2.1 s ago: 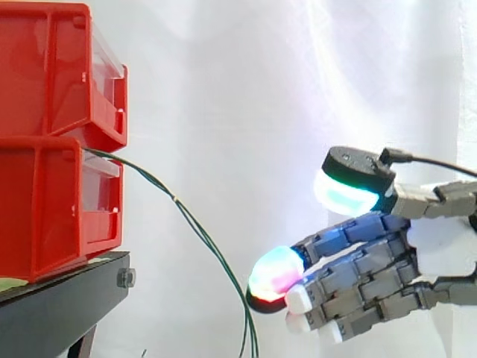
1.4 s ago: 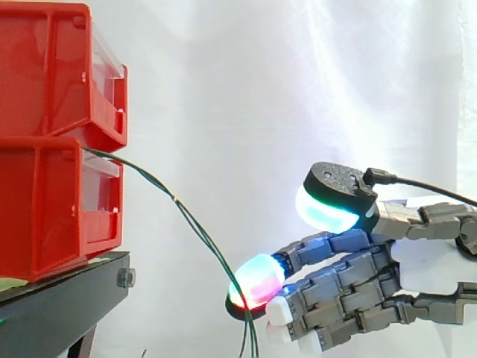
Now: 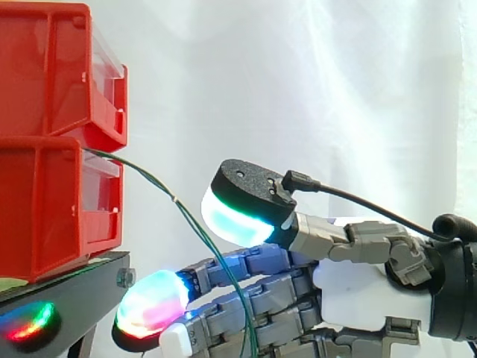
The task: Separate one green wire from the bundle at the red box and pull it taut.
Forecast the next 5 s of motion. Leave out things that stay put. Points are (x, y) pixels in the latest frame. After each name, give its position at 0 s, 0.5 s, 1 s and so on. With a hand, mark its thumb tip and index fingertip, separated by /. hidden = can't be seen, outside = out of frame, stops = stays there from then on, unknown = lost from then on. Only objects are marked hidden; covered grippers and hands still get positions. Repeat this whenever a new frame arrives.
green wire: (218, 253) (220, 253) (242, 245) (265, 238) (259, 249) (254, 251) (265, 248) (274, 240) (286, 219) (299, 195) (306, 182)
green wire: (217, 255) (219, 255) (234, 241) (249, 227) (244, 238) (240, 240) (246, 233) (256, 224) (270, 215) (288, 194) (298, 178)
green wire: (214, 251) (216, 251) (228, 237) (240, 223) (238, 233) (236, 236) (241, 229) (250, 220) (263, 214) (278, 200) (286, 188)
five-fingered robot hand: (218, 219)/(137, 301) (235, 208)/(160, 299) (238, 173)/(171, 262) (242, 138)/(182, 224) (232, 148)/(179, 233) (215, 162)/(176, 241) (211, 157)/(180, 220) (208, 156)/(185, 203) (210, 157)/(190, 190) (218, 139)/(200, 173) (225, 123)/(210, 158)

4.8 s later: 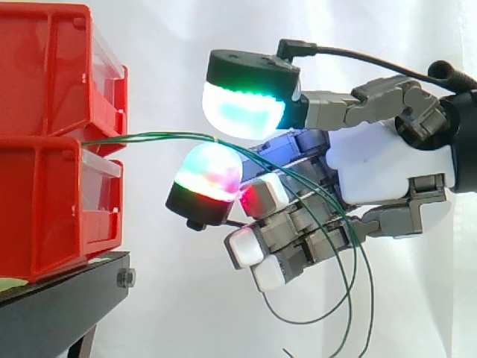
green wire: (306, 182) (306, 181) (307, 174) (309, 169) (309, 167) (309, 164) (310, 159) (309, 156) (305, 161) (306, 159) (300, 167)
green wire: (299, 178) (297, 177) (300, 171) (305, 169) (305, 169) (300, 169) (293, 171) (287, 173) (285, 174) (284, 177) (288, 180)
green wire: (286, 187) (286, 189) (288, 182) (288, 184) (284, 184) (277, 180) (270, 179) (263, 178) (258, 180) (257, 179) (246, 180)
five-fingered robot hand: (224, 119)/(209, 160) (227, 128)/(213, 156) (222, 118)/(212, 152) (225, 122)/(210, 150) (228, 124)/(209, 149) (229, 121)/(210, 149) (231, 119)/(211, 149) (230, 117)/(213, 149) (224, 116)/(213, 148) (227, 109)/(214, 148) (230, 128)/(219, 155)

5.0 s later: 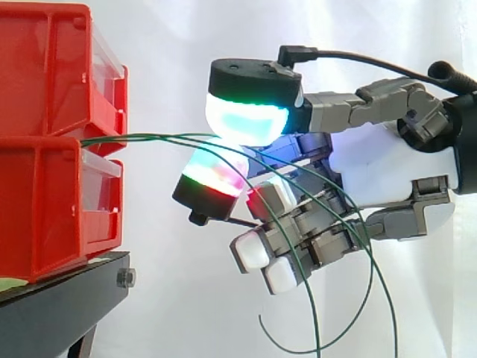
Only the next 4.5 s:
green wire: (300, 167) (300, 165) (299, 160) (294, 152) (293, 180) (295, 232) (294, 215) (293, 194) stops
green wire: (288, 180) (291, 176) (276, 181) (232, 200) (209, 214) (200, 224) (205, 217) (210, 211) stops
green wire: (246, 180) (249, 180) (242, 186) (220, 201) (207, 214) (200, 225) (197, 221) (197, 216) stops
five-fingered robot hand: (230, 128)/(219, 155) (228, 123)/(221, 150) (238, 122)/(232, 149) (264, 126)/(256, 154) (286, 163)/(274, 191) (305, 222)/(289, 251) (304, 207)/(285, 233) (301, 187)/(279, 211) stops

